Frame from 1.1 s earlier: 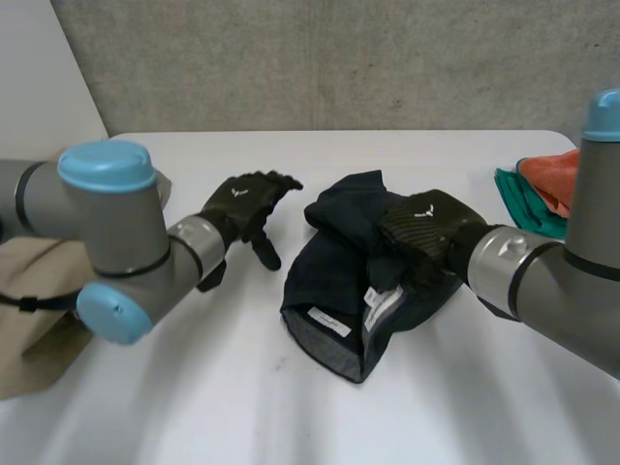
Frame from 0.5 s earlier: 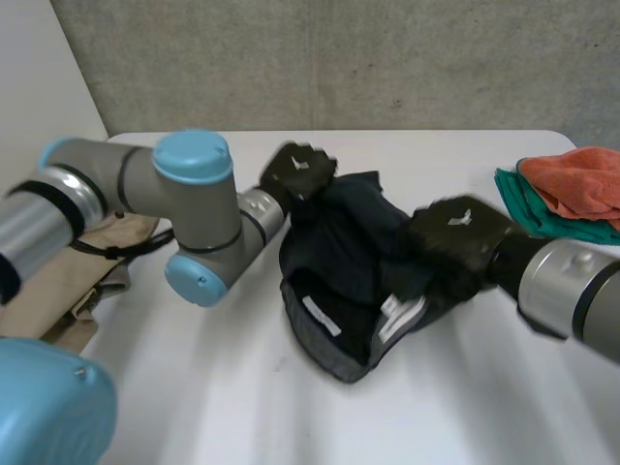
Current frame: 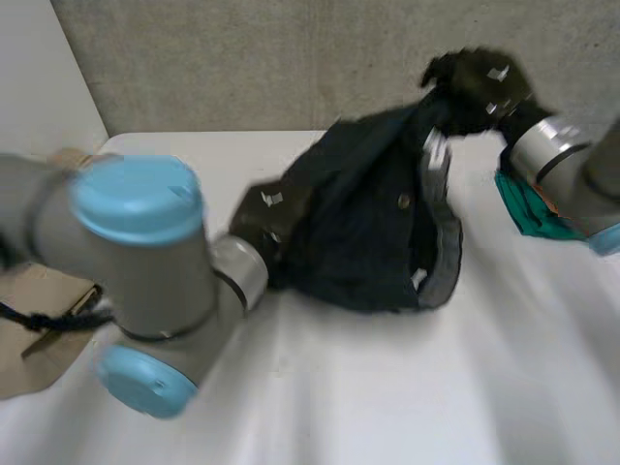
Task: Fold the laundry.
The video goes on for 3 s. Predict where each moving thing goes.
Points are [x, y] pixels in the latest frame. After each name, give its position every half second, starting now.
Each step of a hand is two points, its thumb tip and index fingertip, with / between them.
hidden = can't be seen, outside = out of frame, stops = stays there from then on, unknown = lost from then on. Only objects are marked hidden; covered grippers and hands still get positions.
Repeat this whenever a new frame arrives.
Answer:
dark navy shorts: [368, 212] [349, 254] [340, 248] [337, 210] [336, 192] [340, 254] [344, 317]
left robot hand: [300, 252]/[315, 211] [235, 288]/[265, 220] [213, 255]/[243, 191] [221, 177]/[239, 136] [227, 141]/[236, 118] [231, 272]/[241, 249] [234, 403]/[246, 380]
right robot hand: [446, 121]/[432, 91] [429, 252]/[411, 213] [429, 258]/[411, 220] [440, 182]/[427, 152] [450, 144]/[441, 120] [456, 261]/[447, 236] [463, 377]/[453, 352]

